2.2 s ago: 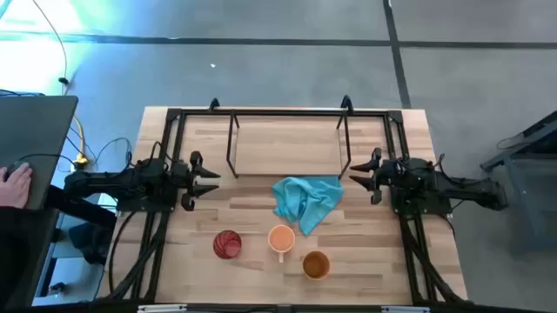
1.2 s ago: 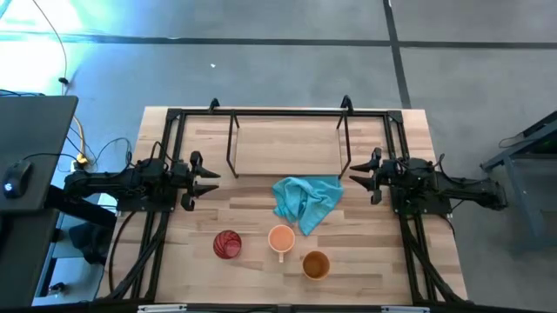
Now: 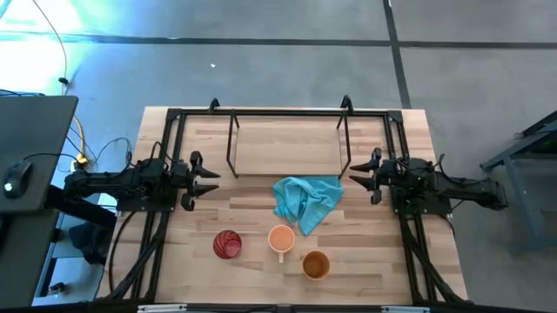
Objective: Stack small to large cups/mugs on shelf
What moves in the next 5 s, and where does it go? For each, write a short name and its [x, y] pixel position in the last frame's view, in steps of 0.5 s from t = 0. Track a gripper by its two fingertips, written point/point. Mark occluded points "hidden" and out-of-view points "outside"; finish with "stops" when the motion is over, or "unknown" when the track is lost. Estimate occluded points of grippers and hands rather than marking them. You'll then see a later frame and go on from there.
robot's left gripper: [220, 177]/[219, 186] [220, 177]/[219, 186] [220, 177]/[218, 185] [211, 172]/[206, 180] [211, 172]/[207, 180] [205, 189]/[198, 196] [207, 181]/[200, 187] [211, 192]/[204, 197] [208, 186]/[201, 190] stops
robot's right gripper: [349, 176]/[349, 169] [349, 176]/[349, 169] [349, 176]/[349, 169] [349, 174]/[350, 167] [352, 173]/[350, 171] [358, 165]/[356, 161] [358, 165]/[355, 161] [364, 169]/[360, 165] [357, 179]/[353, 173] [328, 188]/[327, 181] [294, 208]/[294, 201]

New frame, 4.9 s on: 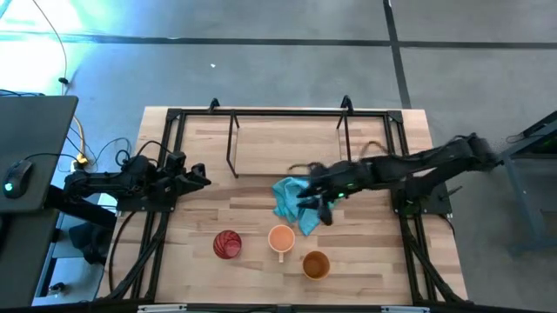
pink mug: [281, 240] [281, 240] [281, 240] [281, 240] [281, 240] [281, 240] [281, 240] [281, 238] [280, 235] [277, 206] [273, 170]
robot's left gripper: [211, 183]/[204, 187] [211, 188]/[205, 192] [215, 190]/[210, 195] stops
robot's right gripper: [297, 206]/[297, 198] [283, 217]/[283, 209] [282, 224]/[283, 216] [282, 226]/[284, 219] [282, 227]/[284, 219] [282, 229]/[284, 221] [282, 231]/[284, 223] [283, 228]/[284, 224] [282, 223]/[282, 223] [279, 195]/[279, 195] [278, 157]/[278, 157]

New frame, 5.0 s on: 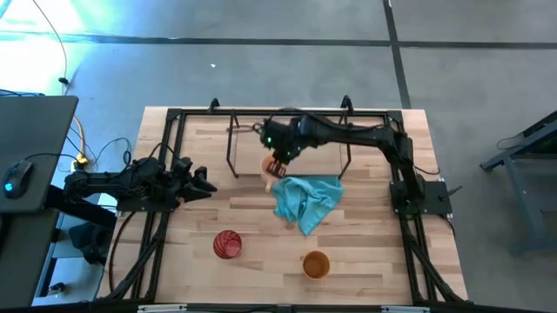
pink mug: [273, 170] [271, 155] [287, 151] [296, 146] [284, 144] [269, 146] [264, 148] [275, 147] [295, 149] [305, 150] [315, 149]
robot's left gripper: [217, 191]/[212, 195] [218, 185]/[214, 190] [218, 182]/[215, 187] [219, 182]/[215, 186] [219, 181]/[215, 186] stops
robot's right gripper: [278, 157]/[278, 157] [272, 140]/[272, 140] [299, 140]/[299, 140] [303, 136]/[303, 136] [284, 133]/[284, 133] [273, 141]/[273, 141] [266, 138]/[266, 138] [287, 141]/[287, 141] [302, 136]/[302, 136] [312, 138]/[312, 138] [322, 142]/[322, 142]

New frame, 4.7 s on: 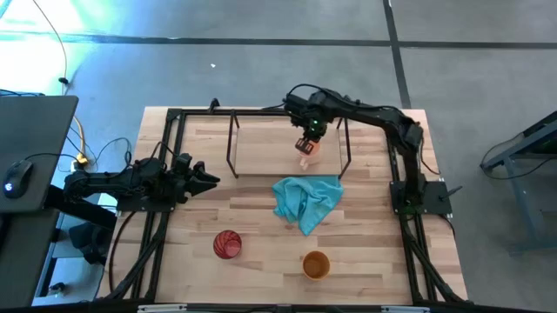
robot's left gripper: [220, 181]/[217, 185] [220, 176]/[218, 180] [220, 175]/[218, 180] [220, 175]/[218, 179] [220, 175]/[218, 179] [220, 175]/[218, 179] [220, 174]/[218, 179] [220, 174]/[218, 179] [220, 174]/[218, 179] [220, 174]/[218, 179] [214, 200]/[209, 202]
robot's right gripper: [313, 139]/[313, 139] [322, 136]/[322, 136] [323, 136]/[323, 136] [324, 136]/[324, 136] [320, 136]/[320, 136] [320, 137]/[320, 137] [319, 137]/[319, 137] [319, 139]/[319, 136] [317, 138]/[318, 135] [314, 130]/[316, 123] [311, 147]/[313, 139]

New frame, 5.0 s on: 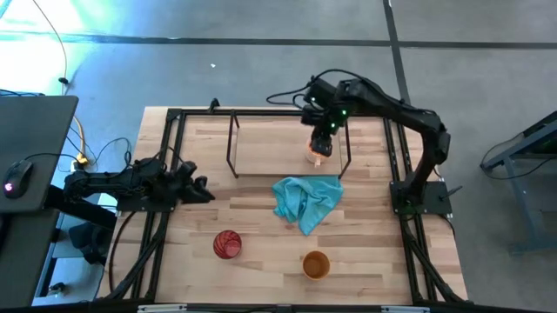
robot's left gripper: [214, 200]/[209, 202] [203, 199]/[196, 201] [189, 184]/[179, 190] [196, 155]/[186, 165] [217, 198]/[212, 207] [220, 212]/[217, 222] [224, 219]/[223, 229] [231, 227]/[231, 237] [231, 228]/[231, 238] [228, 229]/[228, 239] [229, 232]/[229, 238]
robot's right gripper: [311, 147]/[313, 139] [306, 173]/[307, 164] [297, 187]/[296, 177] [291, 180]/[288, 169] [315, 174]/[311, 162] [343, 151]/[339, 136] [377, 131]/[373, 115] [394, 132]/[390, 116] [404, 133]/[400, 116] stops

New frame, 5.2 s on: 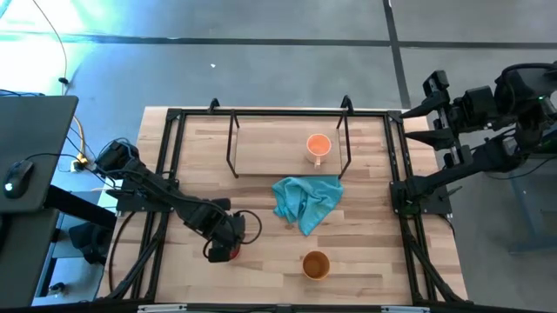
red patterned cup: [226, 245] [236, 237] [252, 189] [269, 160] [280, 146] [283, 147] [283, 144] [283, 143] [282, 145] stops
robot's left gripper: [229, 235]/[229, 235] [239, 224]/[239, 225] [253, 177]/[253, 178] [268, 146]/[268, 146] [277, 135]/[277, 135] [282, 138]/[282, 138] [280, 130]/[280, 130] [280, 130]/[280, 130] [279, 134]/[279, 134] stops
robot's right gripper: [404, 134]/[399, 118] [395, 141]/[390, 126] [392, 144]/[388, 129] [392, 145]/[387, 130] [391, 147]/[386, 132] stops

